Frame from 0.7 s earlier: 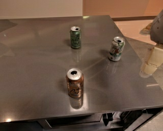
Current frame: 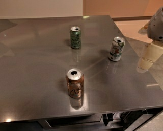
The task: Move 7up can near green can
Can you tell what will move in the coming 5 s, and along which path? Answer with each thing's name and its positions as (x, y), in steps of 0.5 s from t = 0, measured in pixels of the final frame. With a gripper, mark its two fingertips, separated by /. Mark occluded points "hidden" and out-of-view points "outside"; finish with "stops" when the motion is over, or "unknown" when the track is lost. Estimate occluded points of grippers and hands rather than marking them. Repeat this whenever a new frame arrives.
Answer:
white 7up can: (117, 49) (117, 49) (117, 49) (117, 49) (117, 49) (117, 48) (115, 46) (112, 44) (105, 40) (100, 39) (94, 39)
robot gripper: (140, 71)/(139, 32) (133, 65)/(135, 32) (127, 60)/(131, 33) (121, 57)/(127, 34) (117, 56)/(121, 37) (114, 53)/(117, 42) (113, 50)/(115, 43) (110, 46)/(112, 40) (103, 43)/(105, 37) (98, 42)/(100, 35) (92, 41)/(94, 35)

